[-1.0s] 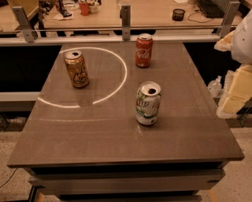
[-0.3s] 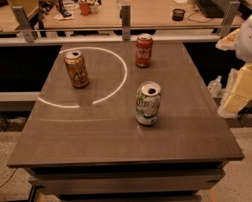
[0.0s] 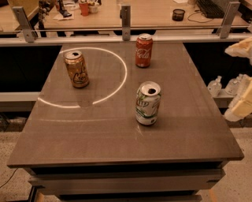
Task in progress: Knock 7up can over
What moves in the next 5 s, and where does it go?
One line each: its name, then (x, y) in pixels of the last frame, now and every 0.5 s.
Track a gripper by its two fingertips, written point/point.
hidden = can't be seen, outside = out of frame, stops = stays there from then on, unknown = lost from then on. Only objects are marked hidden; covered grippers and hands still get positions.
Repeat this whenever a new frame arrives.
robot gripper with yellow fingers: (226, 51)/(226, 117) (228, 62)/(227, 127) (219, 69)/(222, 138) (215, 73)/(216, 140) (212, 77)/(210, 142) (208, 80)/(202, 144) (206, 84)/(193, 146) (200, 84)/(186, 146) (188, 84)/(172, 142) (175, 82)/(158, 139) (163, 80)/(144, 136)

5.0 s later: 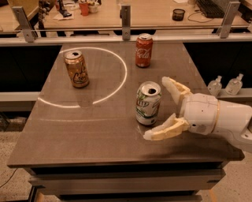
white and green 7up can: (148, 103) (145, 105) (142, 107) (143, 105) (153, 94) (165, 80) (174, 67) (173, 72) (174, 84) (169, 94) (166, 103)
robot gripper with yellow fingers: (163, 80)/(144, 136) (150, 85)/(136, 127) (137, 91)/(127, 118) (139, 89)/(130, 113) (149, 77)/(140, 103) (159, 63)/(153, 92) (166, 50)/(164, 83) (162, 59)/(169, 90) (161, 74)/(174, 103) (156, 83)/(170, 111) (153, 92)/(166, 119)

